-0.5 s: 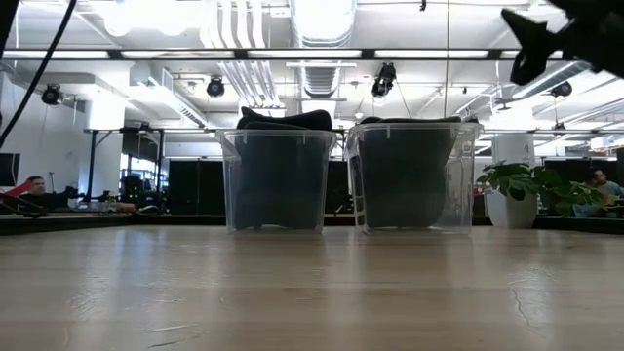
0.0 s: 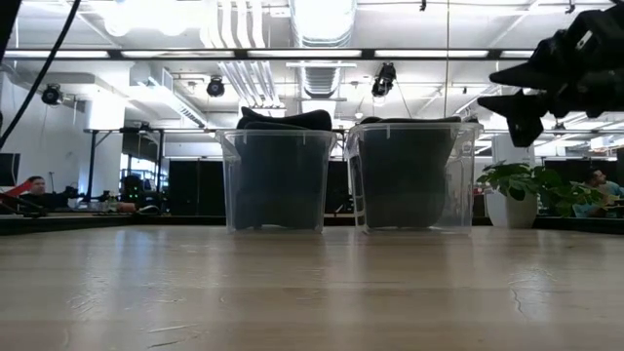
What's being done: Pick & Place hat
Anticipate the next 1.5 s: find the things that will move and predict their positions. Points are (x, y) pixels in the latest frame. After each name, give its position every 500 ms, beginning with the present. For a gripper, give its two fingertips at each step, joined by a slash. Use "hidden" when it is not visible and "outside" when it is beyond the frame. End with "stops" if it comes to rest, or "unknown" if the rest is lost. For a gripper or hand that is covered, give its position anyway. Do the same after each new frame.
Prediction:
robot's right gripper: (488, 81)/(478, 102) (525, 53)/(501, 79) (526, 58)/(502, 84) (525, 59)/(502, 85)

